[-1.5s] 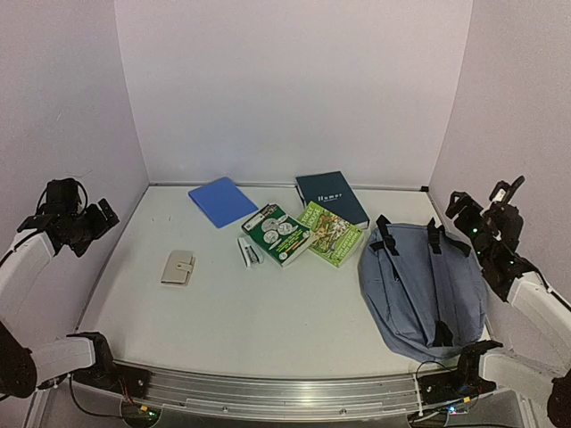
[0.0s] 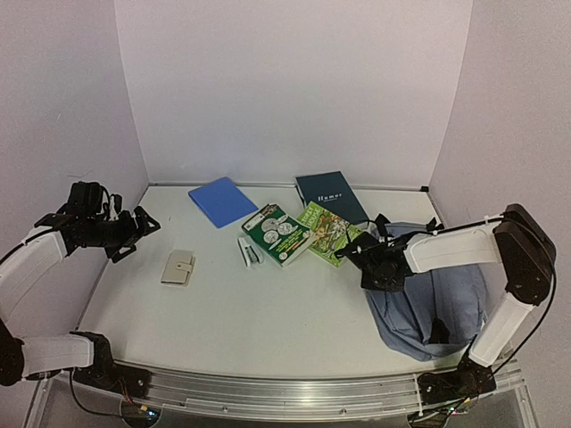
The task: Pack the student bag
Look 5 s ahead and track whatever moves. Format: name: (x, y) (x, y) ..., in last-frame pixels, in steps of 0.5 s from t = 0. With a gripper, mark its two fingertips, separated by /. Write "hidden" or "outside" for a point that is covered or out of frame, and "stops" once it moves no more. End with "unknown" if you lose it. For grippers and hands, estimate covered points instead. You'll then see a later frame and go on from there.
blue-grey backpack: (426, 287) (381, 293) (340, 298) (339, 307) (339, 309) (339, 310) (339, 314) (338, 318) stops
dark green coin book: (278, 235) (275, 235) (272, 235) (268, 236) stops
light green illustrated book: (330, 234) (325, 235) (321, 237) (314, 241) stops
left gripper: (160, 226)/(136, 249) (160, 226)/(136, 247) (162, 225)/(138, 246) (183, 237)/(161, 256) (205, 246)/(182, 265) (225, 259)/(200, 276) (239, 271)/(213, 285) (253, 283)/(226, 295) (259, 294)/(237, 302) (259, 302)/(253, 304) (260, 301)/(257, 303)
right gripper: (335, 254)/(363, 286) (323, 279)/(339, 297) (311, 302)/(316, 308) (299, 304)/(311, 320) (292, 309)/(308, 325) (292, 311)/(307, 327) (295, 315)/(309, 331) (297, 319)/(310, 335) (299, 323)/(310, 338) (299, 329)/(308, 339) (293, 321)/(299, 327)

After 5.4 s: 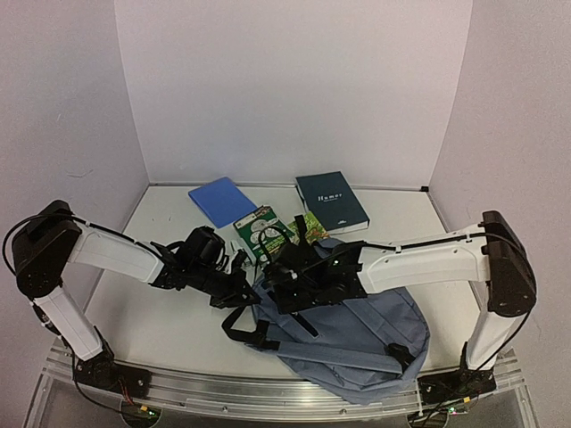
blue-grey backpack: (340, 319) (339, 318) (338, 317) (338, 317) (338, 317) (338, 316) (338, 314) (335, 312) (333, 310) stops
left gripper: (261, 300)/(259, 302) (262, 296)/(260, 298) (263, 291)/(262, 294) (266, 291)/(264, 294) (266, 295)/(265, 298) (264, 295)/(262, 298) (261, 292)/(259, 295) (254, 276)/(250, 279) (247, 259)/(242, 264) (208, 253)/(198, 263) (165, 259)/(151, 272)
right gripper: (277, 309)/(281, 313) (261, 295)/(266, 300) (256, 281)/(261, 285) (276, 278)/(283, 286) (287, 296)/(300, 311) (282, 298)/(298, 317) (278, 300)/(297, 319) (283, 296)/(296, 309) (288, 292)/(295, 299) (290, 290)/(294, 294) (290, 290)/(294, 294)

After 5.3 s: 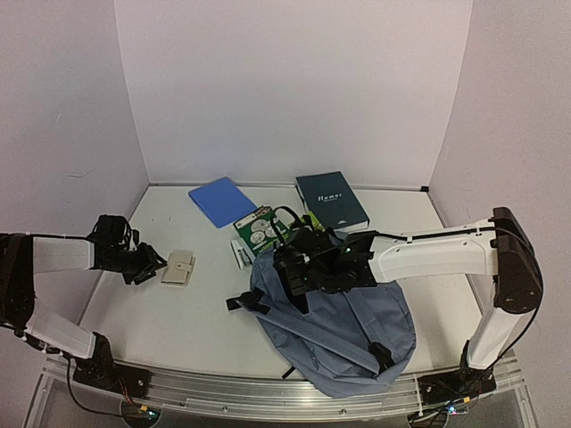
blue-grey backpack: (332, 309) (331, 309) (330, 309) (330, 309) (330, 307) (330, 305) (329, 304) (328, 302) stops
beige wallet: (178, 267) (178, 267) (181, 264) (186, 264) (206, 254) (236, 249) (260, 273) (278, 279) (288, 278) (291, 277) (294, 276)
left gripper: (168, 264)/(156, 275) (170, 270)/(161, 279) (172, 268)/(167, 274) (175, 264)/(173, 267) (193, 251)/(192, 253) (222, 245)/(220, 247) (246, 267)/(244, 270) (265, 273)/(263, 276) (277, 273)/(275, 276) (282, 272)/(280, 276) (287, 272)/(285, 276)
right gripper: (290, 290)/(294, 294) (289, 290)/(294, 294) (288, 289)/(293, 294) (288, 288)/(293, 292) (288, 283)/(292, 288) (288, 278)/(291, 283) (287, 276)/(291, 280) (287, 273)/(291, 278) (287, 271)/(291, 276) stops

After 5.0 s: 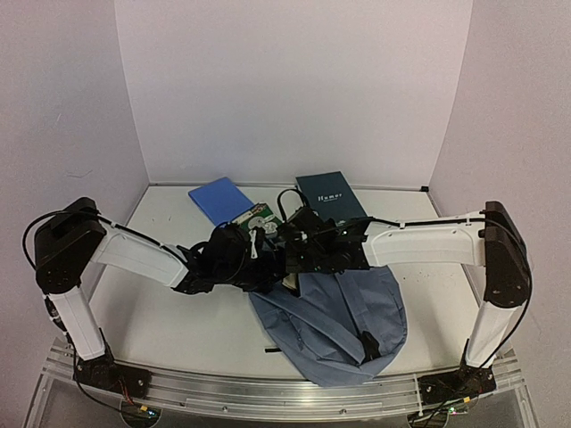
left gripper: (287, 272)/(285, 276) (289, 274)/(287, 279) (291, 277)/(289, 282) (292, 279)/(291, 286) (296, 279)/(293, 288) (290, 272)/(284, 283) (268, 253)/(256, 266) (253, 242)/(237, 253) (257, 250)/(246, 258) (258, 255)/(252, 260) (257, 255)/(255, 258)
right gripper: (286, 268)/(290, 273) (286, 268)/(289, 273) (285, 268)/(288, 273) (284, 268)/(287, 273) (286, 267)/(290, 271) (287, 265)/(291, 269) (282, 259)/(286, 266) (271, 251)/(277, 261) (258, 247)/(267, 259) (253, 249)/(260, 258) (263, 256)/(268, 262)

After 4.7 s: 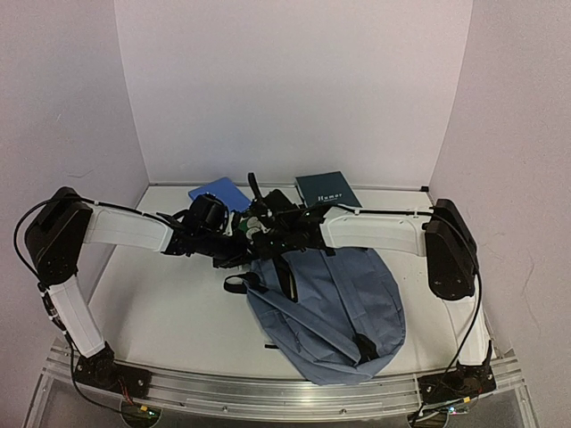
blue-grey backpack: (326, 299) (324, 300) (318, 299) (315, 299) (314, 299) (313, 299) (309, 296) (296, 287) (299, 253) (302, 223) (264, 201)
light green illustrated book: hidden hidden hidden (311, 241) (311, 241) (311, 241) (311, 241) hidden hidden (270, 266) hidden
left gripper: (257, 256)/(254, 259) (257, 254)/(255, 257) (252, 249)/(250, 252) (249, 247)/(247, 250) (247, 232)/(235, 241) (238, 229)/(219, 244) (222, 229)/(201, 248) (200, 223)/(181, 245) (189, 222)/(170, 243) (182, 220)/(162, 241) (181, 213)/(161, 233)
right gripper: (252, 251)/(258, 258) (269, 259)/(273, 264) (280, 281)/(284, 287) (285, 297)/(290, 304) (272, 311)/(286, 328) (245, 340)/(274, 351) (229, 346)/(265, 353) (245, 312)/(263, 323) (280, 246)/(285, 253) (298, 187)/(300, 190) (264, 147)/(265, 151)

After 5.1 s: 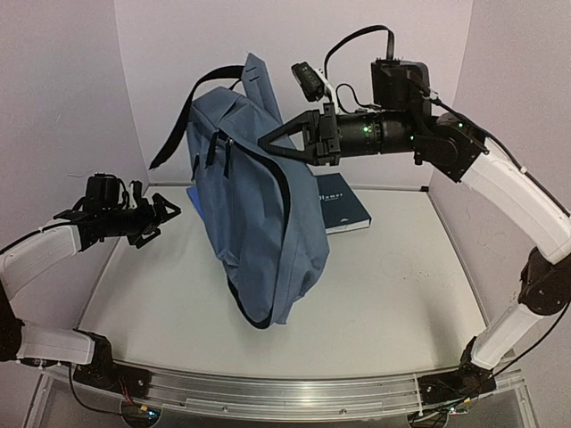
blue-grey backpack: (257, 198) (256, 265) (259, 283) (259, 283) (259, 283) (259, 283) (259, 283) (259, 282) (251, 281) (242, 283) (241, 284)
left gripper: (180, 211)/(161, 232) (178, 212)/(158, 234) (182, 220)/(162, 239) (228, 247)/(209, 261) (260, 260)/(245, 272) (274, 265)/(262, 277) (274, 268)/(264, 278) (271, 270)/(266, 276) (257, 261)/(254, 265) (247, 250)/(244, 254) (245, 249)/(243, 252)
right gripper: (258, 141)/(260, 145) (284, 220)/(287, 225) (319, 226)/(336, 235) (304, 251)/(317, 264) (302, 266)/(313, 278) (304, 270)/(313, 279) (305, 269)/(310, 276) (300, 267)/(304, 272) (312, 254)/(317, 260) (291, 238)/(306, 252) (284, 253)/(302, 265)

